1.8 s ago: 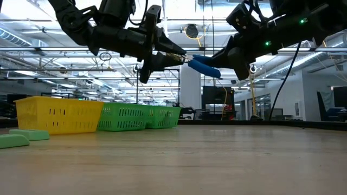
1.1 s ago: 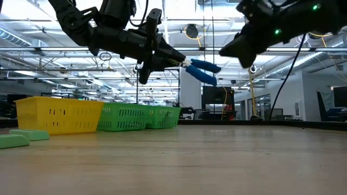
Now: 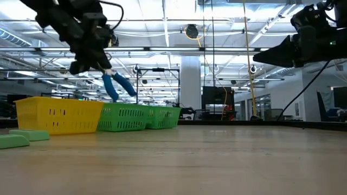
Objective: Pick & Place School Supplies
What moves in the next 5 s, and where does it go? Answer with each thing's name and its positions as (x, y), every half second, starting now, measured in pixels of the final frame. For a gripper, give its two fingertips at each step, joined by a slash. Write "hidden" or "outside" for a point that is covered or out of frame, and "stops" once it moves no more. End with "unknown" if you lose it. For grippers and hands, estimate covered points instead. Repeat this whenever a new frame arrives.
blue-handled pliers: (115, 83) (115, 91) (115, 100) (115, 104) (115, 105) stops
robot's left gripper: (110, 72)/(111, 69) (115, 86)/(116, 84) (114, 95)/(115, 93) (112, 99)/(116, 94) (112, 99)/(117, 92) (119, 89)/(122, 83) (130, 38)/(130, 31) outside outside outside outside
robot's right gripper: (251, 60)/(252, 62) (251, 60)/(252, 61) (253, 67)/(251, 69) (253, 80)/(252, 81) (254, 82)/(254, 82) stops

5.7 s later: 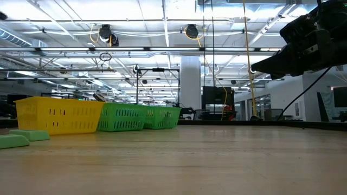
light green eraser: hidden hidden hidden hidden (13, 37) (32, 43) (57, 56) (59, 80) hidden (62, 101) hidden
robot's left gripper: outside outside outside outside outside (54, 46)/(56, 45) (74, 58)/(75, 56) (65, 92)/(66, 91) (62, 107)/(63, 106) (67, 106)/(68, 105) (62, 117)/(63, 117)

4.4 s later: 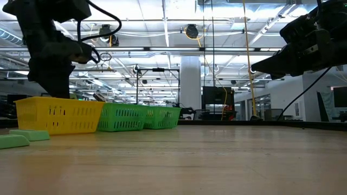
robot's left gripper: (67, 106)/(68, 105) (64, 114)/(65, 114) (58, 119)/(60, 119) (80, 97)/(82, 95) (76, 29)/(74, 16) (25, 120)/outside (43, 126)/(21, 130) (45, 125)/(25, 130) (42, 143)/(22, 152) (28, 148)/(16, 153) (36, 125)/(28, 127)

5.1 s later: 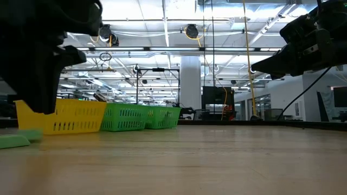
light green eraser: (25, 135) (30, 136) (30, 136) (30, 136) (30, 136) (30, 135) (36, 128) (47, 109) (70, 63) (75, 59) (56, 96)
robot's left gripper: (45, 114)/(40, 115) (50, 104)/(46, 104) (38, 111)/(60, 105) outside/(32, 141) (3, 144)/(39, 146) (10, 145)/(21, 147) (12, 141)/(19, 143) (23, 124)/(28, 125) (59, 65)/(62, 63) (63, 57)/(67, 54) (46, 99)/(51, 99)

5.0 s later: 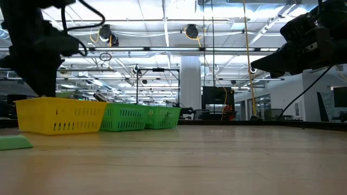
robot's left gripper: (46, 99)/(51, 99) (50, 107)/(54, 107) (47, 108)/(53, 108) (41, 108)/(54, 107) (84, 61)/(90, 42) outside (31, 63)/(17, 38) outside outside outside outside

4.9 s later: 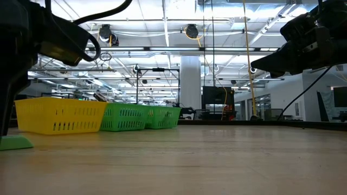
light green eraser: (12, 142) (12, 142) (12, 142) (33, 94) (53, 45) (56, 67) hidden hidden hidden hidden hidden
robot's left gripper: outside outside (1, 149)/outside (38, 94)/(35, 90) (63, 41)/(62, 37) (61, 69)/(62, 68) (59, 108)/(60, 108) (72, 109)/(73, 109) (75, 109)/(76, 109) stops

